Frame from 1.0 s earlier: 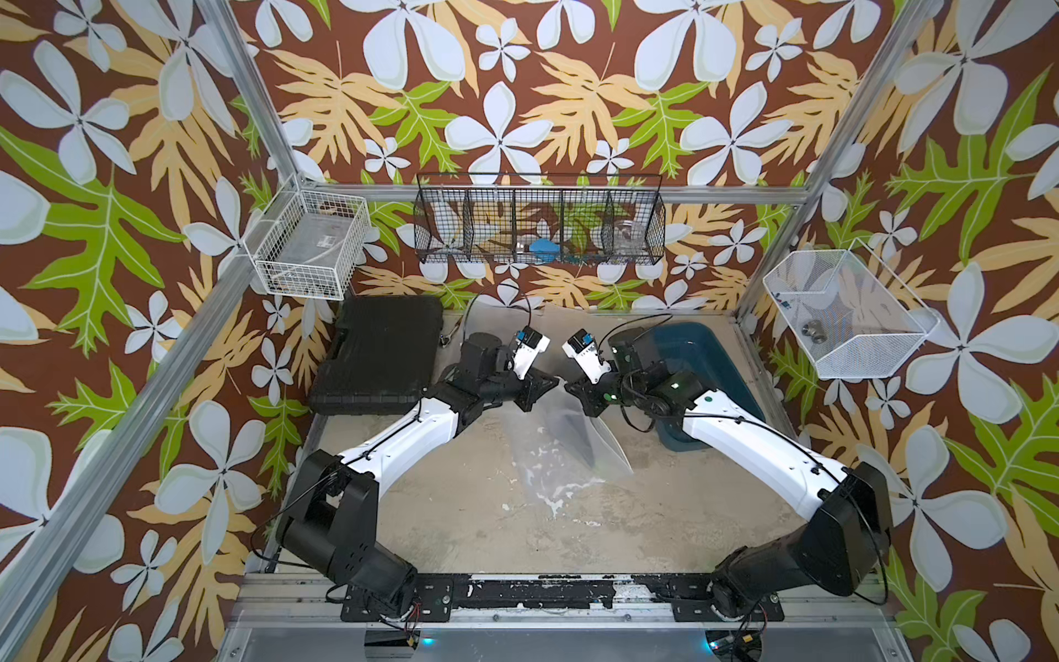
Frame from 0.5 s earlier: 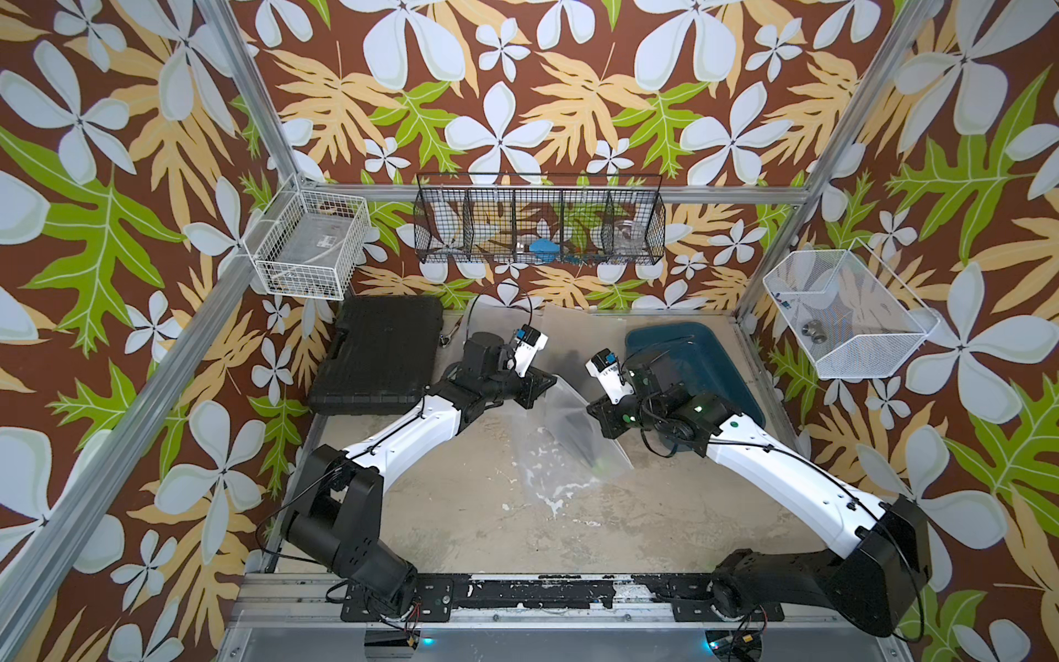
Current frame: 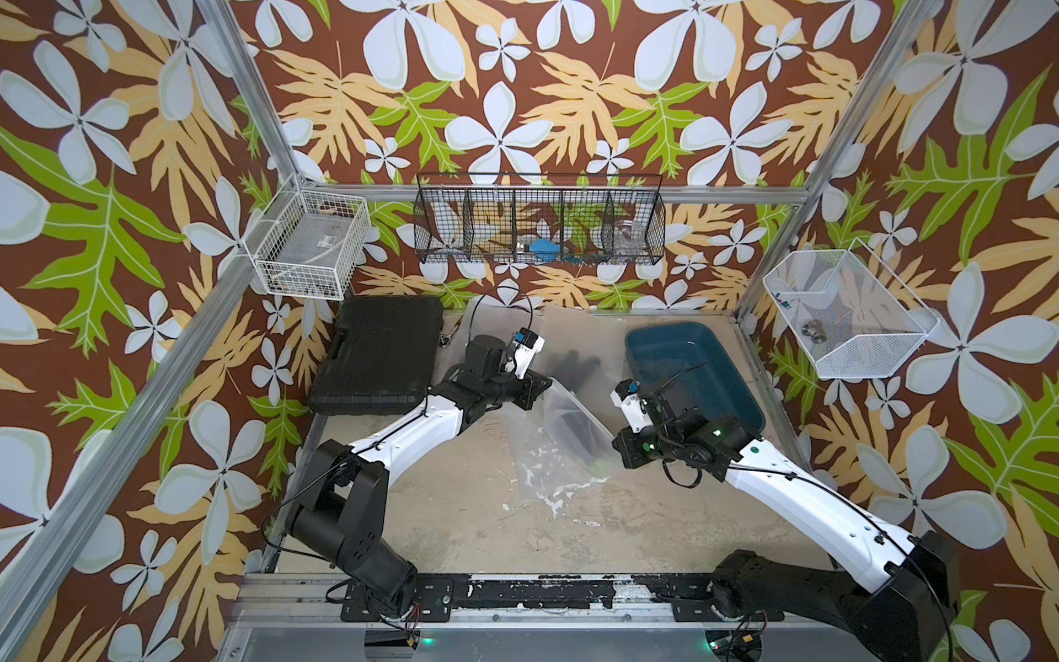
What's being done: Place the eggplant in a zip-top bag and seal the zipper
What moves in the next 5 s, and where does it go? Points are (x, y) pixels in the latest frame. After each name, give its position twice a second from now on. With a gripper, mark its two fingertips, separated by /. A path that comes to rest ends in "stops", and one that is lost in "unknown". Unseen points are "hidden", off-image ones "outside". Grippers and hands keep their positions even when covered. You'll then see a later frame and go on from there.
zip-top bag with eggplants: (563, 439) (561, 439) (561, 439) (561, 439) (561, 439) (563, 438) (566, 438) (568, 437) (570, 436) (584, 421) (573, 434)
robot's left gripper: (549, 381)/(549, 381) (548, 379)/(548, 379) (548, 380)/(548, 380) (549, 381)/(549, 381) (549, 381)/(549, 381) (549, 382)/(549, 382) (548, 382)/(548, 382) (557, 384)/(557, 384) (557, 387)/(557, 387) (551, 371)/(551, 371) (527, 404)/(527, 404)
robot's right gripper: (615, 445)/(616, 445) (621, 446)/(627, 444) (632, 451)/(647, 450) (621, 435)/(631, 434) (621, 441)/(624, 440) (626, 445)/(628, 444) (630, 451)/(633, 450) (626, 448)/(644, 447) (629, 450)/(630, 450) (645, 408)/(645, 408) (643, 432)/(643, 431)

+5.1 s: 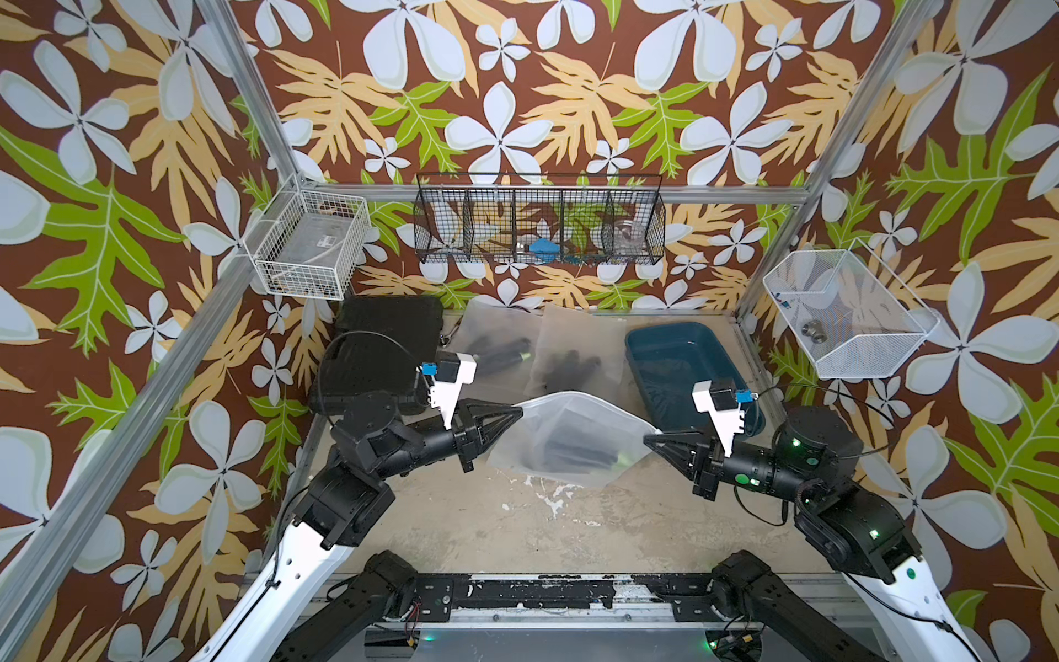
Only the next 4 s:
zip-top bag with eggplants: (571, 437) (552, 443) (549, 449) (546, 457) (540, 466) (534, 475) stops
robot's left gripper: (522, 409)/(523, 409) (507, 411)/(507, 411) (499, 392)/(499, 392) (505, 394)/(505, 394) (507, 391)/(508, 391) (492, 404)/(504, 404) (454, 367)/(495, 369) (395, 412)/(437, 407) (396, 413)/(437, 407)
robot's right gripper: (644, 437)/(645, 436) (615, 417)/(616, 417) (604, 393)/(622, 389) (567, 426)/(582, 420) (552, 487)/(564, 477) (560, 479)/(575, 470) (635, 388)/(678, 388) (695, 402)/(739, 411) (688, 408)/(730, 416)

